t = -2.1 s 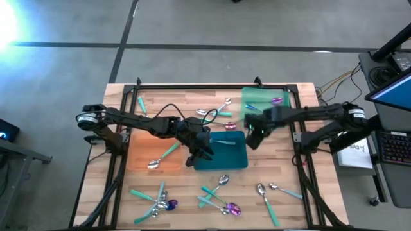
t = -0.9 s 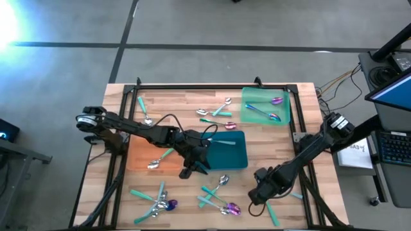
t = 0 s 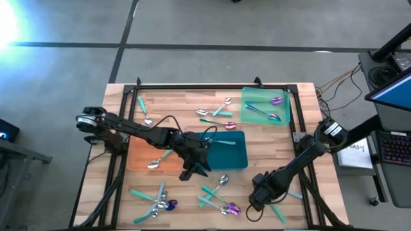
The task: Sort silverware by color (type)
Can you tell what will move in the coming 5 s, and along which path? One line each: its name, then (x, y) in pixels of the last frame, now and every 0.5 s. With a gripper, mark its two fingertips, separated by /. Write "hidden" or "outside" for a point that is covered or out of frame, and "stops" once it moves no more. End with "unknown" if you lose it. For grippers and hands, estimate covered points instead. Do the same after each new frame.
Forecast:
large green-handled spoon: (271, 203) (252, 182) (229, 155) (224, 154) (219, 154) (217, 152) (206, 145) (176, 142) (163, 147) (155, 149) (153, 149)
robot's left gripper: (210, 172)/(208, 176) (212, 172)/(209, 176) (220, 165)/(217, 169) (222, 161)/(219, 169) (225, 159)/(222, 166) (224, 161)/(223, 163) (210, 152)/(210, 153) (172, 142)/(172, 144) (161, 145)/(162, 148) (168, 147)/(169, 150) (176, 146)/(177, 149)
robot's right gripper: (266, 202)/(267, 201) (247, 180)/(248, 180) (227, 154)/(228, 154) (223, 161)/(223, 160) (218, 154)/(218, 154) (216, 155)/(217, 154) (230, 153)/(231, 146) (244, 158)/(247, 154) (259, 178)/(262, 174) (274, 194)/(277, 190) (283, 191)/(286, 187)

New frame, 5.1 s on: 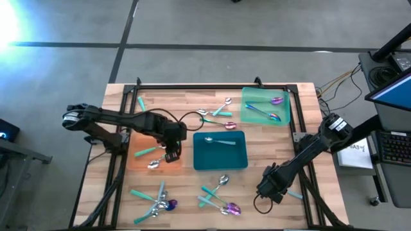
small blue-handled spoon: (286, 191) (286, 191) (284, 190) (277, 188) (251, 163) (234, 149) (228, 146) (225, 145) (219, 143) (213, 141) (219, 151)
robot's left gripper: (177, 146)/(178, 149) (180, 147)/(180, 150) (191, 147)/(191, 150) (204, 152)/(204, 155) (221, 154)/(220, 157) (227, 153)/(227, 156) (228, 148)/(227, 156) (230, 149)/(229, 154) (227, 150)/(227, 151) (218, 146)/(218, 147) (218, 148)/(218, 151)
robot's right gripper: (285, 191)/(287, 186) (283, 193)/(285, 189) (282, 193)/(283, 192) (274, 189)/(274, 189) (248, 156)/(248, 156) (232, 147)/(232, 146) (227, 147)/(227, 147) (224, 149)/(224, 148) (225, 149)/(225, 148) (234, 155)/(235, 149) (239, 166)/(240, 162)

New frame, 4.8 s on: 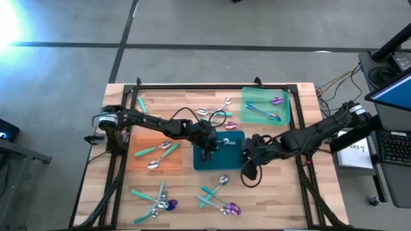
small blue-handled spoon: (214, 142) (227, 164) stops
iridescent purple spoon: (222, 201) (222, 201) (222, 201) (222, 201) (222, 201) (222, 201) (224, 199) (225, 198) (226, 191) (230, 165) (242, 130)
robot's left gripper: (217, 147)/(218, 150) (218, 151)/(218, 155) (206, 163)/(206, 167) (193, 177)/(192, 182) (186, 190)/(184, 195) (186, 191)/(183, 196) (186, 191)/(183, 196) (186, 191)/(183, 196) (189, 187)/(187, 193) (195, 182)/(193, 188) (197, 176)/(195, 181)
robot's right gripper: (238, 162)/(239, 157) (238, 170)/(240, 165) (230, 182)/(231, 178) (221, 197)/(222, 192) (216, 200)/(218, 196) (217, 201)/(219, 197) (221, 199)/(223, 197) (226, 196)/(226, 195) (222, 194)/(223, 193) (225, 169)/(225, 168) (243, 131)/(244, 131)

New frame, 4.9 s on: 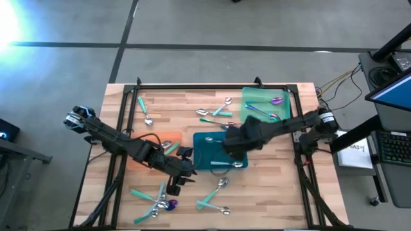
iridescent purple spoon: (240, 132) (250, 123) (260, 114) (264, 105) stops
robot's left gripper: (197, 175)/(195, 181) (197, 174)/(196, 179) (196, 170)/(195, 175) (196, 167)/(196, 173) (197, 163)/(197, 169) (200, 163)/(200, 169) (201, 167)/(201, 172) (198, 169)/(198, 174) (194, 176)/(194, 181) (191, 179)/(192, 184) (190, 183)/(190, 188)
robot's right gripper: (240, 138)/(240, 137) (258, 108)/(258, 108) (271, 102)/(271, 101) (266, 100)/(268, 98) (256, 109)/(258, 105) (238, 136)/(239, 132) (226, 159)/(227, 154) (226, 168)/(226, 163) (223, 182)/(221, 178) (219, 187)/(217, 184) (215, 192)/(213, 188)

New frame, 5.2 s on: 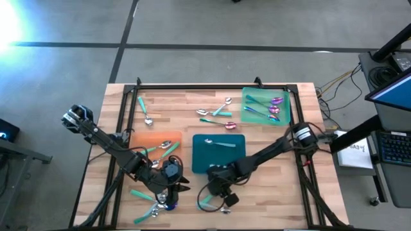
large green-handled spoon: (214, 192) (215, 193) (215, 193) (215, 175) (215, 159) (219, 151) (223, 151) (226, 153) (224, 154) (222, 153) (223, 150)
small blue-handled spoon: (213, 207) (214, 207) (214, 207) (214, 212) (215, 215) stops
small blue-handled spoon: (220, 143) (220, 165) (220, 173) stops
robot's left gripper: (189, 183)/(190, 188) (189, 185)/(189, 190) (190, 186)/(190, 191) (190, 185)/(191, 190) (196, 169)/(197, 174) (206, 169)/(208, 175) (213, 168)/(213, 172) (210, 153)/(211, 158) (210, 147)/(212, 158) (211, 151)/(211, 155) (210, 151)/(210, 153)
robot's right gripper: (215, 196)/(212, 192) (214, 196)/(213, 194) (216, 194)/(215, 193) (215, 179)/(215, 178) (218, 157)/(218, 156) (222, 151)/(221, 150) (225, 150)/(225, 149) (228, 154)/(228, 153) (225, 155)/(225, 154) stops

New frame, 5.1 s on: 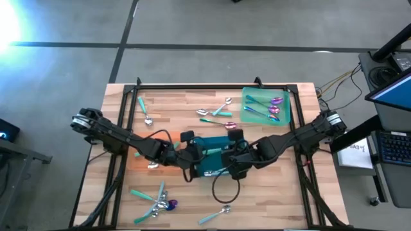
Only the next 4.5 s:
large green-handled spoon: (223, 150) (190, 138) (164, 146) (150, 152) (155, 153) stops
robot's left gripper: (208, 150)/(209, 152) (182, 141)/(183, 143) (148, 151)/(149, 153) (143, 151)/(148, 156) (163, 166)/(167, 173) (169, 186)/(171, 194) (161, 188)/(165, 194) (156, 186)/(162, 191) stops
robot's right gripper: (225, 154)/(225, 152) (233, 151)/(233, 149) (236, 149)/(236, 149) (235, 153)/(235, 150) (230, 166)/(230, 161) (231, 183)/(230, 178) (232, 195)/(232, 189) stops

